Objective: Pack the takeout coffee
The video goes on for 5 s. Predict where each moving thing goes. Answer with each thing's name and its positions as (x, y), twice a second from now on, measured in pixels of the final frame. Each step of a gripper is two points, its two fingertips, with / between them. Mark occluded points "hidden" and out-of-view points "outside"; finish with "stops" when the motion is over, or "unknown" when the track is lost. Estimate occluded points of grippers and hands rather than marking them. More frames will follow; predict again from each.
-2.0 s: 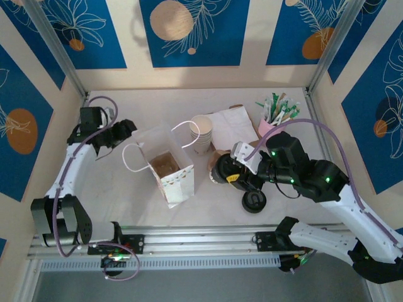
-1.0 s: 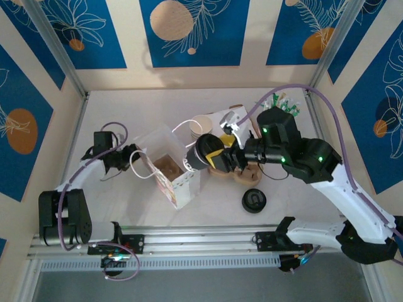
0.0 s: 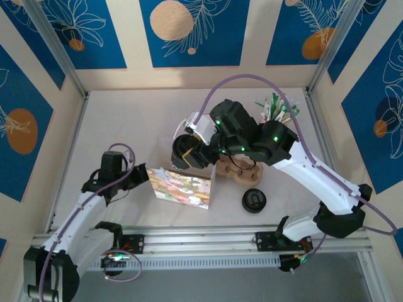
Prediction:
black lidded coffee cup: (184, 152) (182, 156) (179, 160) (177, 163) (177, 165) (177, 169) (176, 173) (173, 174) (170, 175) stops
robot's left gripper: (144, 177)/(153, 171) (143, 181)/(154, 175) (137, 177)/(150, 171) (134, 173)/(148, 169) (133, 174)/(147, 169) (133, 175)/(147, 171) (134, 178)/(147, 173) (137, 185)/(148, 179) stops
robot's right gripper: (186, 156)/(195, 141) (182, 162)/(188, 147) (181, 165)/(186, 149) (180, 169)/(183, 154) (180, 171)/(182, 156) (181, 176)/(183, 161) (181, 179)/(183, 165) (177, 180)/(179, 166) (172, 181)/(174, 167) stops

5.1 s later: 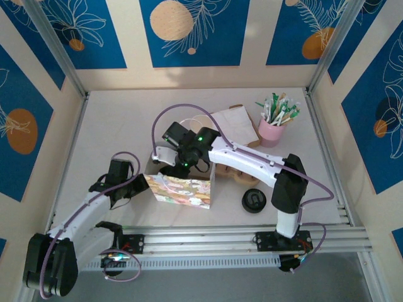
robot's right gripper: (170, 182)/(173, 168) (169, 183)/(172, 169) (170, 183)/(173, 170) (167, 182)/(170, 169) (171, 188)/(174, 175) (171, 190)/(175, 177) (171, 190)/(174, 177) (169, 185)/(174, 172) (165, 183)/(172, 167) (168, 180)/(174, 165) (170, 178)/(175, 163)

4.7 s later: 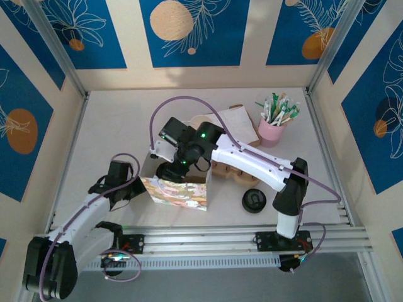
black lidded coffee cup: (166, 173) (169, 170) (173, 168) (175, 167) (177, 166) (178, 164) (169, 171) (168, 174) (167, 177) (167, 179) (166, 181)
robot's left gripper: (138, 189)/(149, 183) (136, 181)/(147, 176) (132, 176)/(144, 171) (129, 171)/(142, 166) (127, 170)/(140, 165) (126, 171)/(140, 166) (128, 172)/(142, 168) (131, 178)/(144, 173) (134, 182)/(146, 177) (138, 185)/(148, 180) (138, 185)/(148, 179)
robot's right gripper: (168, 180)/(174, 165) (171, 176)/(177, 161) (175, 173)/(181, 158) (179, 171)/(185, 156) (181, 172)/(188, 157) (179, 168)/(185, 153) (172, 176)/(178, 162) (172, 180)/(176, 166) (172, 184)/(176, 170) (166, 185)/(170, 172) (167, 190)/(170, 177)

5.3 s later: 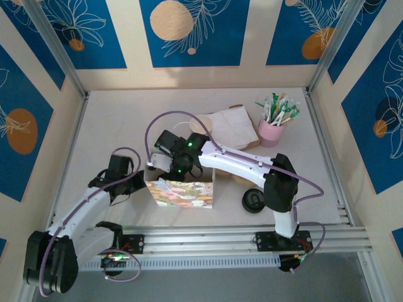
robot's left gripper: (138, 184)/(148, 179) (137, 184)/(147, 178) (137, 184)/(147, 179) (136, 184)/(147, 179) (136, 184)/(147, 179) (136, 184)/(147, 179) (136, 184)/(147, 179) (136, 184)/(147, 179) (136, 184)/(147, 179) (133, 175)/(144, 171) (126, 169)/(138, 165)
robot's right gripper: (167, 188)/(171, 175) (168, 186)/(172, 172) (168, 189)/(171, 177) (168, 189)/(172, 176) (168, 189)/(172, 176) (168, 194)/(175, 172) (164, 188)/(171, 165) (163, 179)/(170, 154) (163, 174)/(171, 152) (170, 165)/(179, 143) (186, 156)/(199, 136)

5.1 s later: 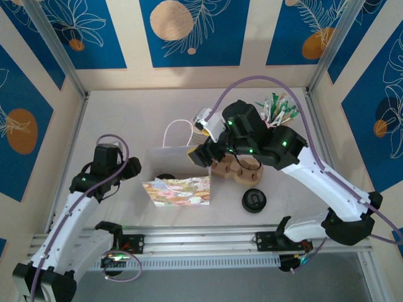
white wrapped straw: (269, 115) (269, 115) hidden hidden hidden (268, 118) (266, 113) (242, 130) (215, 152) (207, 159) (199, 167)
robot's right gripper: (190, 152)/(203, 133) (243, 113)/(257, 110) (282, 116)/(288, 118) (263, 120)/(269, 120) (266, 116)/(271, 116) (271, 111)/(271, 111) (288, 99)/(288, 99) (262, 113)/(262, 112) (226, 128)/(226, 127) (201, 137)/(201, 137) (203, 131)/(211, 122)

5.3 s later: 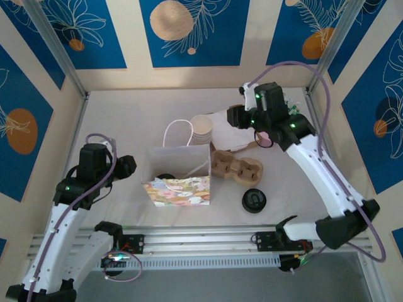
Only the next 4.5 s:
white paper napkin: (230, 129) (230, 129) (231, 129) (224, 130) (207, 131) (190, 132) (177, 141) (176, 155) (174, 158) (173, 160)
robot's right gripper: (229, 113)/(239, 111) (225, 131)/(233, 130) (226, 133)/(235, 133) (231, 130)/(232, 130) (240, 98)/(240, 98) (203, 120)/(204, 119) (183, 141)/(184, 140) (184, 162)/(184, 160) (184, 165)/(188, 155) (182, 160)/(186, 151)

